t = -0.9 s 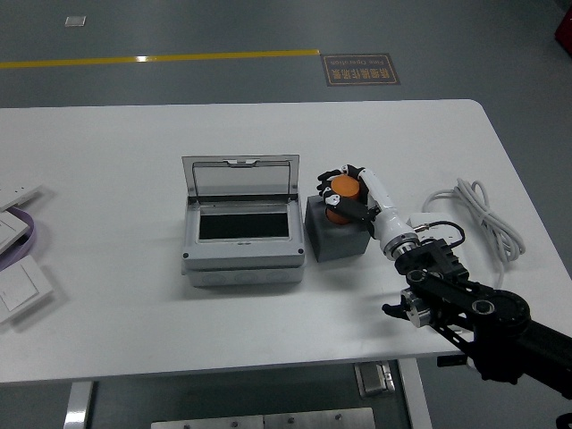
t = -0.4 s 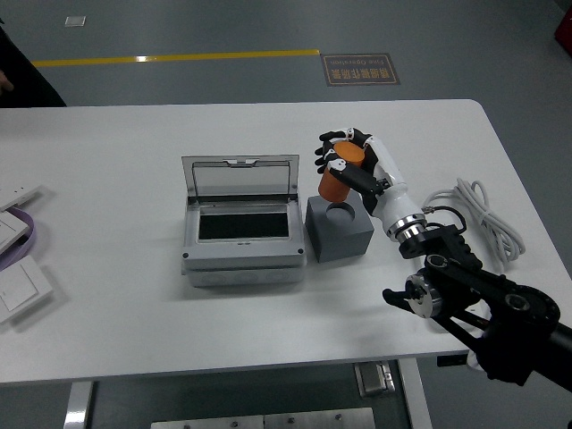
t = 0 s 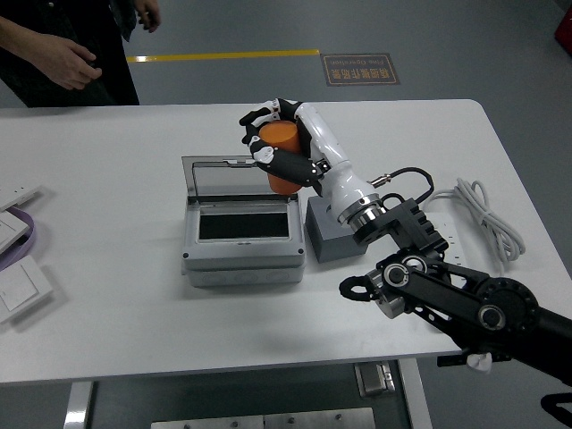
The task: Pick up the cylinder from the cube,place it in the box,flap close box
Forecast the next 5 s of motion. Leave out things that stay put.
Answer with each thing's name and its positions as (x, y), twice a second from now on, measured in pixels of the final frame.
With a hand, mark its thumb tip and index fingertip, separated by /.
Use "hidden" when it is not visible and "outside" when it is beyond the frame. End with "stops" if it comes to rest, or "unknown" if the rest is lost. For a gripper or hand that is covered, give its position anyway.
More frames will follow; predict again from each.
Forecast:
orange cylinder: (282, 158) (232, 213) (248, 215) (251, 219) (238, 223) (235, 224) (235, 224) (235, 224) (235, 224) hidden hidden
tinted transparent box lid: (241, 177) (241, 177) (241, 177) (241, 177) (241, 178) (241, 179) (240, 180) (240, 184) (243, 220) stops
white and black robot hand: (252, 142)/(241, 122) (196, 220)/(183, 208) (218, 225)/(209, 208) (220, 227)/(207, 188) (211, 230)/(203, 178) (193, 199)/(195, 145) (215, 161)/(223, 116) (229, 193)/(231, 151) (231, 236)/(229, 197) (270, 180)/(272, 154) (321, 170)/(321, 155)
human hand on the left: (95, 58)/(100, 73) (167, 134)/(164, 158) (210, 156)/(184, 200) (212, 156)/(185, 201) (212, 157)/(184, 202) (210, 154)/(185, 203) (212, 158)/(185, 203) (212, 162)/(185, 204) (206, 164)/(185, 203) (135, 81)/(136, 105) (38, 104)/(32, 110)
human hand on the right: (145, 25)/(150, 31) (277, 76)/(282, 88) (270, 156)/(304, 195) (271, 156)/(302, 193) (271, 156)/(302, 196) (272, 153)/(303, 198) (272, 156)/(302, 200) (274, 156)/(304, 200) (277, 160)/(312, 197) (270, 99)/(283, 104) outside

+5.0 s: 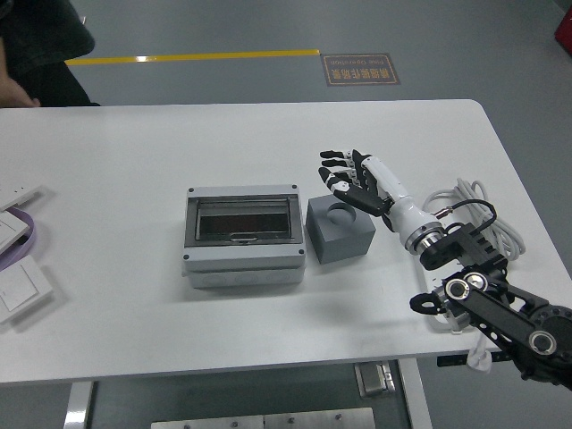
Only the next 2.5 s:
white and black robot hand: (321, 170)/(321, 155) (371, 125)/(368, 109) (433, 93)/(429, 67) (441, 92)/(436, 67) (445, 95)/(440, 72) (446, 97)/(441, 74)

